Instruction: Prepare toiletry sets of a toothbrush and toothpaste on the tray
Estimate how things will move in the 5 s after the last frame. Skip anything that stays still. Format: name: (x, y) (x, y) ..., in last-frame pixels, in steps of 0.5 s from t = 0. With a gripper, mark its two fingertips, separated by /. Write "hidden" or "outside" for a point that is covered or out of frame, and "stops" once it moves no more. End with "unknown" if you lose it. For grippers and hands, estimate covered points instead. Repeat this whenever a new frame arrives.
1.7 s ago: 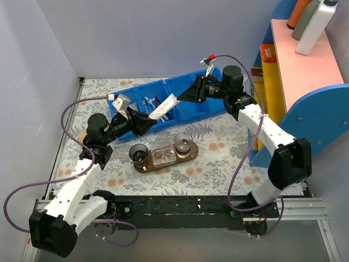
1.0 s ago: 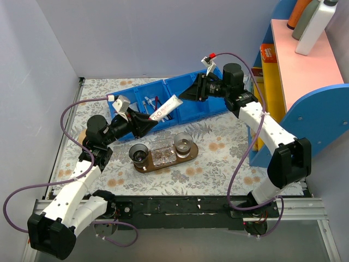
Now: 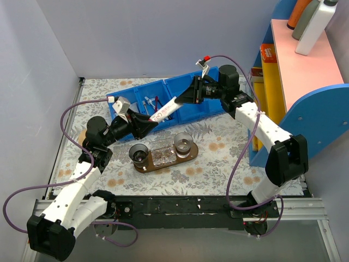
white toothpaste tube with red cap: (166, 110) (167, 108) (168, 106) (170, 104) (177, 103) (175, 116) (167, 129) (166, 130) (166, 132) (165, 134) (165, 135)
robot's left gripper: (155, 118)/(158, 122) (154, 118)/(158, 122) (154, 116)/(160, 123) (148, 111)/(161, 120) (133, 108)/(150, 109) (124, 111)/(142, 108) (125, 110)/(142, 107) (126, 110)/(143, 108) stops
robot's right gripper: (175, 100)/(176, 100) (175, 100)/(175, 100) (176, 95)/(176, 95) (176, 91)/(176, 91) (180, 92)/(180, 92) (176, 105)/(176, 105) (164, 117)/(164, 117) (162, 120)/(162, 120) (161, 122)/(161, 122) (161, 123)/(161, 123) (161, 125)/(161, 125)

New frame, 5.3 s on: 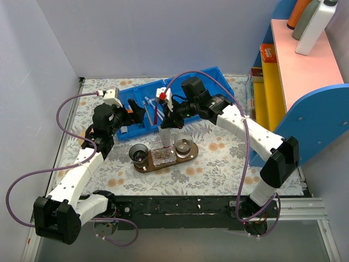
white toothpaste tube with red cap: (165, 136) (165, 140) (166, 143) stops
robot's left gripper: (127, 111)/(145, 109) (128, 112)/(145, 110) (128, 112)/(145, 110) (128, 112)/(145, 110) (128, 112)/(145, 110) (128, 112)/(145, 110) (127, 112)/(144, 109) (122, 110)/(140, 106) (122, 118)/(137, 108) (125, 114)/(134, 105) (121, 115)/(131, 107)
robot's right gripper: (160, 127)/(160, 127) (160, 131)/(160, 131) (160, 135)/(160, 135) (159, 138)/(159, 138) (159, 137)/(159, 137) (160, 139)/(160, 133) (160, 138)/(161, 128) (167, 131)/(170, 120) (187, 118)/(194, 110) (199, 122)/(206, 115) (209, 129)/(217, 122)

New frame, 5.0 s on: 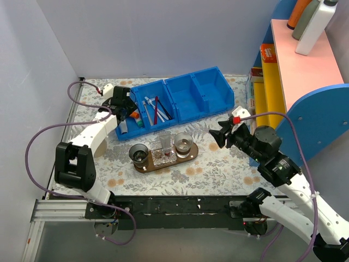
white toothpaste tube with dark cap: (122, 122) (122, 122) (122, 122) (122, 122) (122, 122) (122, 122) (124, 122) (125, 121) (125, 116) (123, 109) (122, 105)
orange toothpaste tube: (129, 111) (129, 111) hidden hidden hidden hidden hidden (129, 111) (128, 113) (126, 117) (125, 118)
robot's left gripper: (121, 115)/(131, 107) (120, 118)/(130, 115) (120, 123)/(130, 121) (120, 126)/(131, 124) (120, 128)/(130, 126) (122, 131)/(131, 129) (123, 131)/(131, 129) (125, 130)/(129, 129) (125, 123)/(129, 121) (125, 115)/(129, 113) (123, 111)/(128, 110)
robot's right gripper: (209, 130)/(218, 122) (214, 135)/(223, 128) (216, 135)/(225, 129) (220, 136)/(229, 130) (222, 135)/(231, 129) (223, 136)/(232, 129) (223, 136)/(232, 130) (224, 137)/(233, 130) (224, 137)/(233, 131) (224, 137)/(233, 131) (218, 135)/(227, 128)

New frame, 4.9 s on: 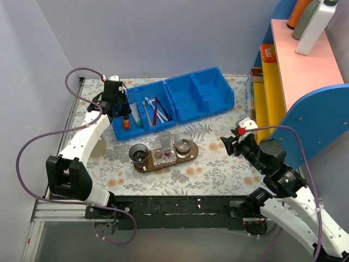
white toothpaste tube with dark cap: (121, 105) (127, 102) (134, 99) (140, 97) (147, 101) (154, 104) (157, 105) (157, 103) (159, 93) (170, 88) (158, 119)
robot's left gripper: (123, 111)/(127, 110) (127, 112)/(131, 112) (130, 108)/(135, 108) (137, 111)/(142, 112) (147, 115)/(152, 117) (149, 116)/(153, 119) (150, 118)/(154, 120) (147, 116)/(155, 120) (137, 110)/(157, 117) (122, 105)/(140, 104) (114, 109)/(131, 103)
robot's right gripper: (220, 137)/(230, 130) (198, 120)/(205, 113) (158, 102)/(165, 94) (156, 77)/(161, 73) (158, 84)/(163, 82) (158, 88)/(161, 87) (159, 91)/(159, 91) (159, 88)/(159, 88) (159, 78)/(159, 78) (173, 73)/(173, 73) (156, 106)/(156, 106)

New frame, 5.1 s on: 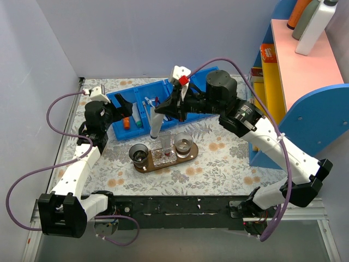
white toothpaste tube with dark cap: (156, 123) (154, 135) (153, 138) (153, 141) (153, 139) (154, 142) (157, 146) stops
robot's right gripper: (155, 109)/(155, 109) (146, 127)/(146, 127) (146, 129)/(146, 129) (146, 132)/(146, 132) (147, 131)/(147, 131) (147, 132)/(147, 132) (149, 137)/(149, 137) (150, 139)/(150, 139) (150, 139)/(150, 139) (151, 139)/(151, 139) (150, 142)/(150, 135)

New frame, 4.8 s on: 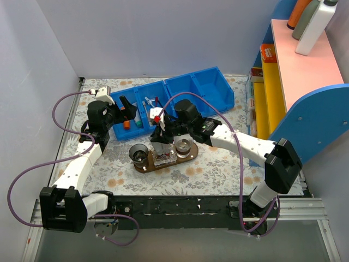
robot's left gripper: (120, 111)/(136, 107) (120, 111)/(136, 107) (124, 108)/(141, 107) (146, 97)/(159, 97) (154, 100)/(164, 98) (156, 108)/(163, 105) (162, 112)/(166, 110) (161, 113)/(165, 110) (160, 112)/(165, 109) (157, 115)/(161, 112) (156, 114)/(158, 112)
robot's right gripper: (150, 140)/(150, 137) (149, 144)/(150, 129) (169, 119)/(174, 109) (204, 118)/(210, 111) (218, 116)/(224, 112) (220, 116)/(224, 114) (223, 119)/(226, 118) (221, 118)/(223, 117) stops

